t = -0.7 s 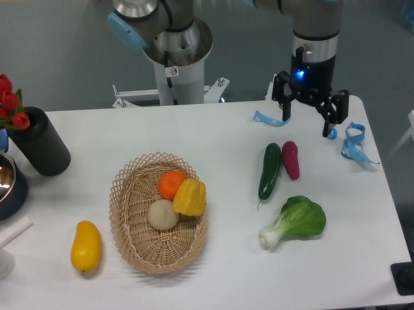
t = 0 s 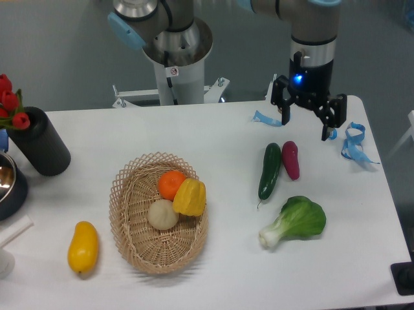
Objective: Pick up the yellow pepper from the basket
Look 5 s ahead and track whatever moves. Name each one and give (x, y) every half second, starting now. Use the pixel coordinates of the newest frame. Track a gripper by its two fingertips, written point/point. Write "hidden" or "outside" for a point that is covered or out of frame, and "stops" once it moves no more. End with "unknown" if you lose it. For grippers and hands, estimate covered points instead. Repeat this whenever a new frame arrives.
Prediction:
gripper: (324, 137)/(287, 123) (310, 150)/(269, 140) (282, 177)/(242, 172) (249, 190)/(212, 185) (225, 190)/(189, 183) (216, 190)/(182, 182) (214, 190)/(181, 181) (211, 191)/(178, 183) (210, 191)/(178, 183) (206, 191)/(180, 185) (204, 192)/(183, 186)

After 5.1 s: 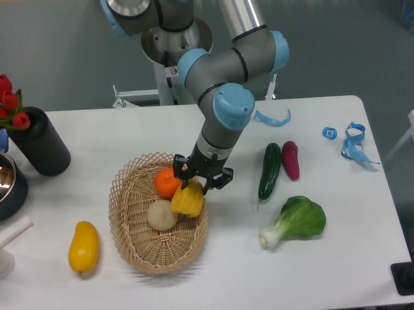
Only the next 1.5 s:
yellow bell pepper: (188, 199) (190, 201) (234, 206) (268, 211)
gripper: (204, 192)/(184, 187) (204, 192)/(186, 188) (222, 201)/(202, 196) (296, 196)/(273, 191)

